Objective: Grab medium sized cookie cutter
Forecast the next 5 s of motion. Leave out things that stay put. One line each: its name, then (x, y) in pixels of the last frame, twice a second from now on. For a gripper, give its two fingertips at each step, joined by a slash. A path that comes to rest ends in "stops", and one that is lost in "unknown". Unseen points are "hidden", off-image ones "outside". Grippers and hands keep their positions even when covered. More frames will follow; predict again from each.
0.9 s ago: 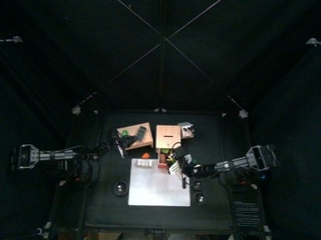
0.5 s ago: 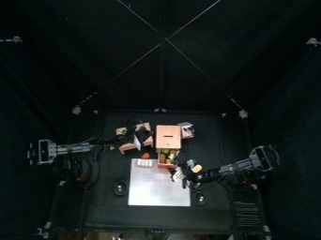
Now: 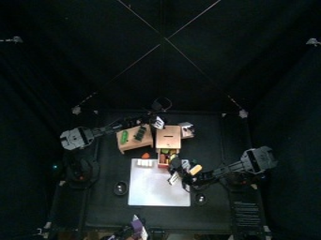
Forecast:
red wooden drawer: (168, 158) (168, 158) (168, 155) (168, 151) (168, 146) (167, 144) stops
robot's left gripper: (171, 120)/(173, 122) (173, 123)/(175, 125) (172, 124)/(174, 125) (172, 124)/(174, 125) (172, 124)/(174, 125) (172, 124)/(174, 125) (172, 124)/(174, 125) (172, 124)/(173, 125) (172, 124)/(173, 125) (172, 120)/(173, 121) (171, 111)/(173, 113)
robot's right gripper: (166, 170)/(169, 167) (164, 172)/(167, 169) (163, 169)/(166, 166) (163, 160)/(166, 157) (161, 154)/(165, 151) (160, 151)/(163, 148) (160, 151)/(163, 148) (161, 151)/(164, 148) (164, 150)/(167, 148) (162, 151)/(165, 148) (164, 159)/(167, 156)

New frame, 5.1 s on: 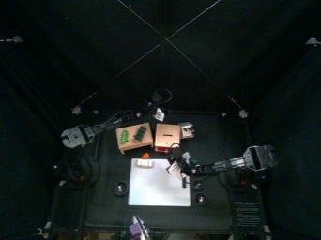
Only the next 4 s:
robot's left gripper: (171, 111)/(173, 112) (169, 120)/(170, 122) (157, 141)/(158, 144) (148, 161)/(148, 164) (146, 166)/(145, 172) (146, 166)/(145, 172) (145, 157)/(145, 163) (143, 154)/(143, 160) (142, 154)/(143, 160)
robot's right gripper: (166, 159)/(169, 157) (172, 161)/(176, 158) (174, 165)/(178, 162) (175, 165)/(178, 162) (177, 167)/(180, 164) (179, 173)/(182, 170) (191, 187)/(194, 185) (196, 203)/(201, 202) (196, 200)/(206, 199)

